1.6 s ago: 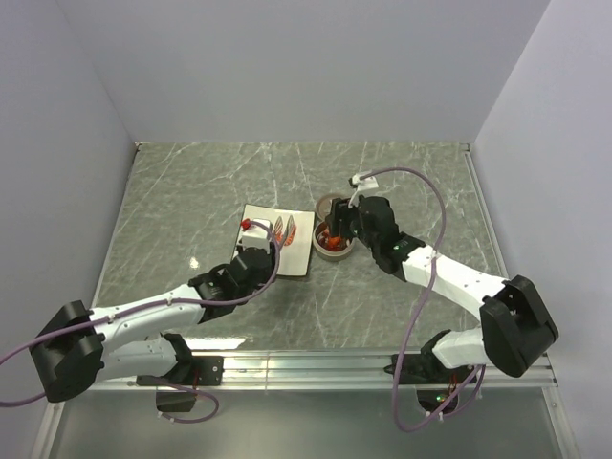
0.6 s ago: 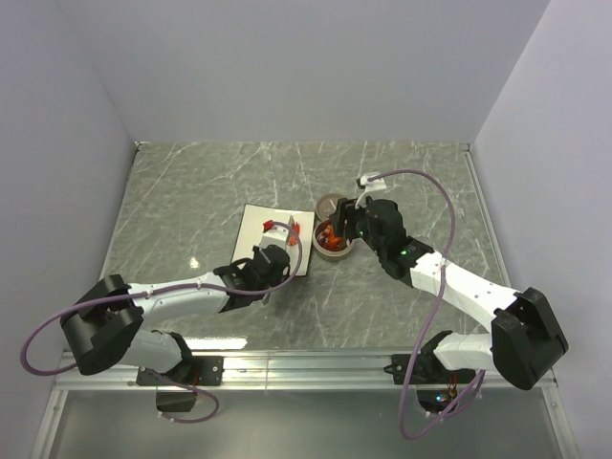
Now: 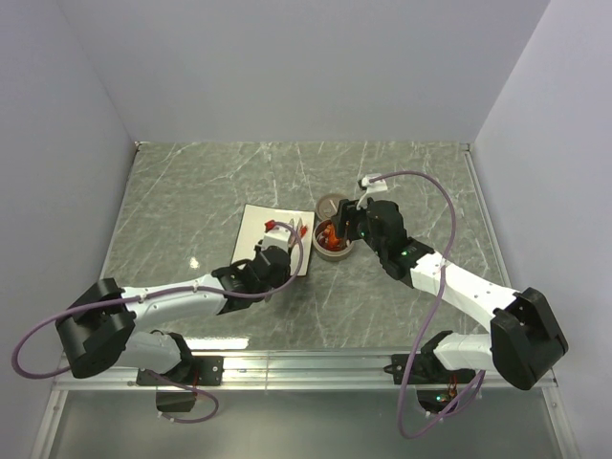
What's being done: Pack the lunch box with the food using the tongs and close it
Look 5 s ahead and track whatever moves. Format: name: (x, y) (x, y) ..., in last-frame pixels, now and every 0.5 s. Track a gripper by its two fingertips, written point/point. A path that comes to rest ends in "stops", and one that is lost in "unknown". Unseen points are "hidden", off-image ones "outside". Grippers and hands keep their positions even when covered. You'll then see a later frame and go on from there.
metal tongs: (287, 245) (290, 247) (293, 250) (295, 251) (299, 250) (296, 246) (280, 232) (261, 205) (264, 199) (274, 208) (283, 229)
round tan lunch box: (333, 240) (333, 240) (333, 240) (333, 240) (333, 240) (333, 240) (333, 240) (333, 240) (336, 238) (341, 236) (346, 235)
robot's left gripper: (275, 263)/(285, 266) (280, 262)/(290, 265) (282, 261)/(293, 265) (280, 267)/(292, 271) (287, 268)/(295, 272) (284, 265)/(290, 267) (266, 251)/(272, 253) (252, 210)/(259, 211) (257, 204)/(264, 205) (266, 211)/(273, 213) (276, 240)/(283, 244)
robot's right gripper: (332, 217)/(353, 213) (333, 217)/(353, 213) (332, 218)/(352, 215) (332, 219)/(352, 215) (332, 219)/(353, 216) (332, 219)/(352, 216) (326, 221)/(344, 216) (295, 237)/(298, 236) (304, 246)/(304, 246) (325, 245)/(325, 245) (327, 225)/(329, 224)

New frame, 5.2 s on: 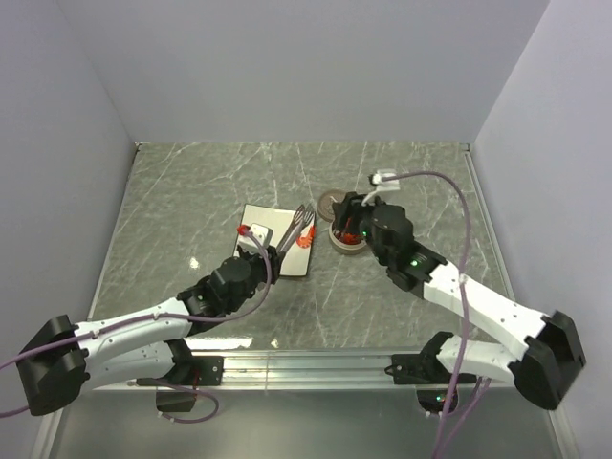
metal tongs: (287, 239) (290, 247) (292, 254) (299, 256) (307, 258) (304, 260) (286, 258) (275, 259) (274, 256) stops
orange shrimp: (305, 237) (305, 237) (305, 237) (310, 238) (317, 239) (313, 241) (298, 243) (292, 244) (291, 243) (291, 243) (285, 240)
robot's left gripper: (275, 249)/(284, 252) (277, 259)/(289, 264) (282, 262)/(295, 268) (292, 263)/(301, 268) (294, 266)/(300, 270) (295, 267)/(303, 273) (289, 268)/(298, 273) (286, 267)/(297, 271) (256, 268)/(289, 274) (251, 277)/(283, 280) (260, 278)/(275, 280)
robot's right gripper: (334, 203)/(352, 201) (355, 215)/(375, 214) (353, 216)/(373, 215) (352, 217)/(373, 216) (353, 219)/(374, 217) (353, 218)/(374, 217) (351, 220)/(372, 218) (350, 221)/(371, 219) (346, 222)/(369, 220) stops

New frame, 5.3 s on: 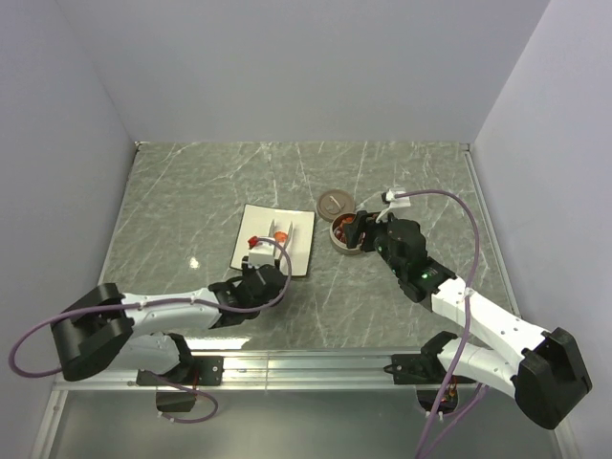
metal tongs: (274, 252) (274, 255) (269, 265) (267, 270) (268, 270) (275, 265) (310, 246) (334, 244) (337, 248) (326, 242) (275, 222)
orange shrimp: (280, 238) (279, 238) (279, 240) (279, 244) (280, 243) (288, 234) (328, 214) (355, 216) (357, 223) (359, 228) (360, 229)
robot's left gripper: (261, 275)/(275, 277) (260, 276)/(274, 277) (258, 287)/(271, 289) (254, 291)/(265, 291) (256, 293)/(265, 294) (262, 290)/(269, 291) (298, 268)/(305, 270) (322, 267)/(327, 270) (322, 267)/(330, 271) (320, 264)/(330, 269) (271, 237)/(281, 239)
robot's right gripper: (344, 224)/(366, 221) (344, 224)/(367, 221) (344, 224)/(367, 221) (344, 223)/(367, 220) (344, 223)/(367, 221) (344, 224)/(366, 221) (353, 217)/(376, 215) (364, 209)/(388, 208) stops

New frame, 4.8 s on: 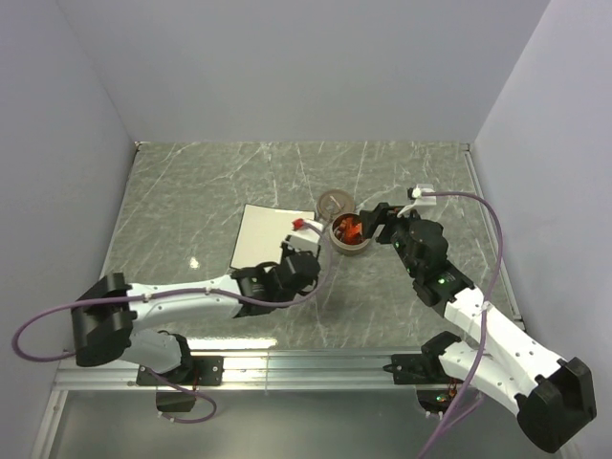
metal tongs: (314, 232) (228, 210) (210, 221) (206, 224) stops
round brown lid: (336, 205) (336, 205) (336, 205) (336, 205) (336, 205) (336, 205) (336, 205) (336, 205) (336, 205) (333, 203) (347, 180)
robot's left gripper: (302, 253)/(312, 256) (222, 225)/(233, 223) (203, 231)/(212, 228) (193, 233)/(211, 227) (184, 238)/(213, 227) (181, 212)/(211, 198) (215, 192)/(246, 188) stops
robot's right gripper: (362, 211)/(386, 210) (352, 205)/(376, 204) (340, 188)/(362, 187) (340, 189)/(361, 188) (341, 189)/(362, 187) (338, 189)/(363, 188) (330, 187)/(352, 185) (325, 194)/(345, 190) (331, 204)/(338, 202) (335, 198)/(335, 198) (350, 175)/(350, 175)

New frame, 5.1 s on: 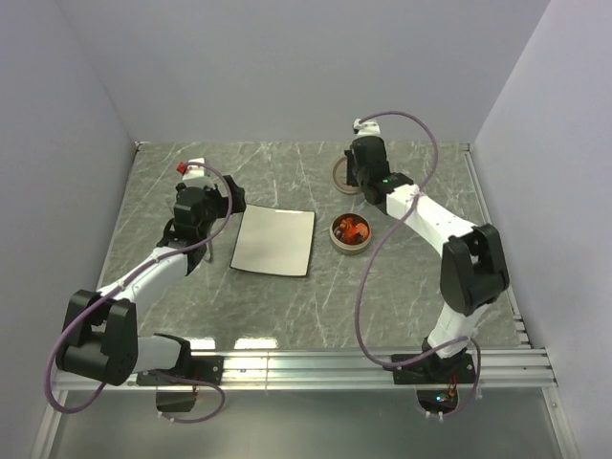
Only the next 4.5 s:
round brown lid: (351, 175) (350, 214) (349, 227) (348, 225) (346, 222) stops
robot's left gripper: (213, 194)/(243, 190) (216, 194)/(245, 191) (218, 196)/(247, 193) (218, 196)/(247, 193) (218, 196)/(247, 192) (218, 197)/(247, 193) (217, 197)/(246, 193) (190, 205)/(219, 197) (177, 208)/(206, 196) (178, 209)/(207, 197)
robot's right gripper: (353, 171)/(353, 171) (355, 218)/(355, 218) (353, 222)/(353, 222) (352, 222)/(352, 222) (349, 217)/(349, 217) (340, 219)/(354, 220) (342, 214)/(361, 214) (372, 191)/(400, 193) (378, 189)/(405, 192) (378, 189)/(405, 192)

